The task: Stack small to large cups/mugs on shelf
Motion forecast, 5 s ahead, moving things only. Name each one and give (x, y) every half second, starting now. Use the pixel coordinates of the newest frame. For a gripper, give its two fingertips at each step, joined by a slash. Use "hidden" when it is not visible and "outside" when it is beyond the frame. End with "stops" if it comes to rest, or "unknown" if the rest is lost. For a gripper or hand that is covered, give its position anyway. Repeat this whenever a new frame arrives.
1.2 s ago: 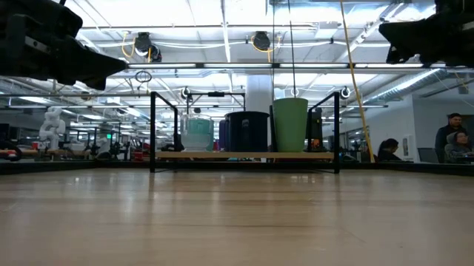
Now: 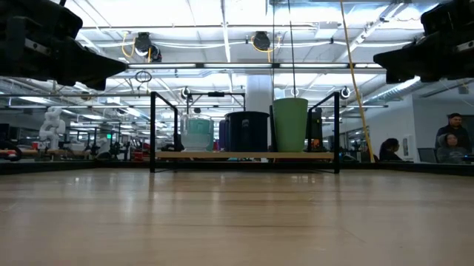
robot's left gripper: (125, 66)/(125, 66) (124, 69)/(124, 69) (120, 65)/(120, 65) (114, 70)/(114, 70) (108, 73)/(108, 73) (106, 69)/(106, 69) (107, 67)/(107, 67) (105, 71)/(105, 71) stops

